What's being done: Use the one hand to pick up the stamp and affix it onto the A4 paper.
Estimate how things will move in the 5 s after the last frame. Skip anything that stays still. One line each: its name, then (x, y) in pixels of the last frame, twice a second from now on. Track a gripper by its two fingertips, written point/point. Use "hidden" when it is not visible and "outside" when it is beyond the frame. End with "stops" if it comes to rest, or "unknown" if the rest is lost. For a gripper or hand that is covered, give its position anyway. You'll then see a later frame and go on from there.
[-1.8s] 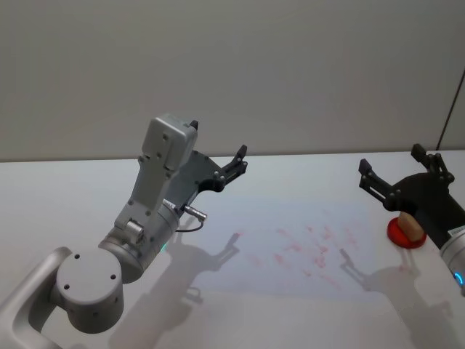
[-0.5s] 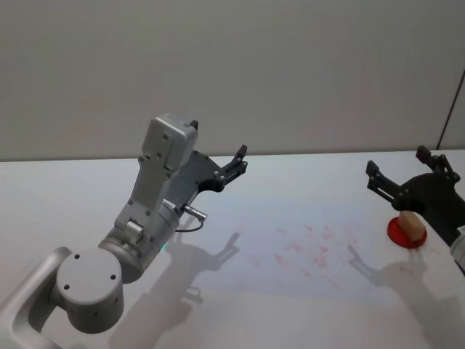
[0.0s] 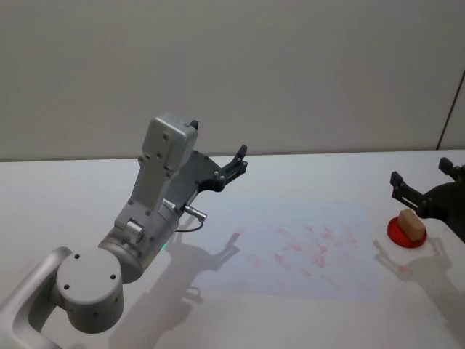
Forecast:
wooden stamp: (411, 225) (411, 225) (411, 225) (411, 225) (411, 225) (411, 225) (410, 226) (406, 219) (393, 203) (344, 199) (297, 205)
right gripper: (395, 174)/(444, 161) (402, 191)/(450, 178) (406, 205)/(452, 192) (404, 213)/(449, 202) (395, 218)/(439, 208) (388, 222)/(427, 212) (391, 221)/(417, 216) (393, 213)/(410, 211) (381, 196)/(399, 194) (332, 192)/(349, 190) (286, 199)/(303, 197)

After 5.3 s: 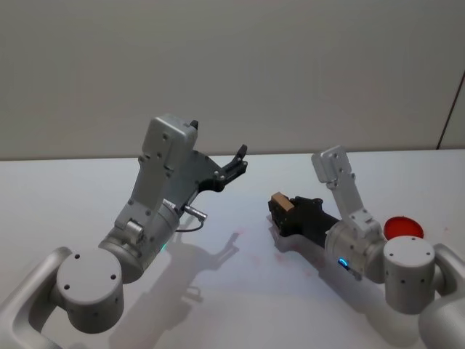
wooden stamp: (283, 209) (282, 214) (282, 219) (282, 204) (282, 184) (305, 175) (361, 184) (397, 201) (405, 215) (408, 225) (408, 226)
right gripper: (272, 204)/(288, 201) (271, 209)/(288, 206) (271, 214)/(288, 211) (271, 198)/(288, 196) (270, 177)/(288, 175) (292, 168)/(310, 166) (348, 176)/(367, 174) (384, 194)/(402, 192) (393, 207)/(411, 205) (393, 216)/(414, 212) (383, 212)/(418, 202)

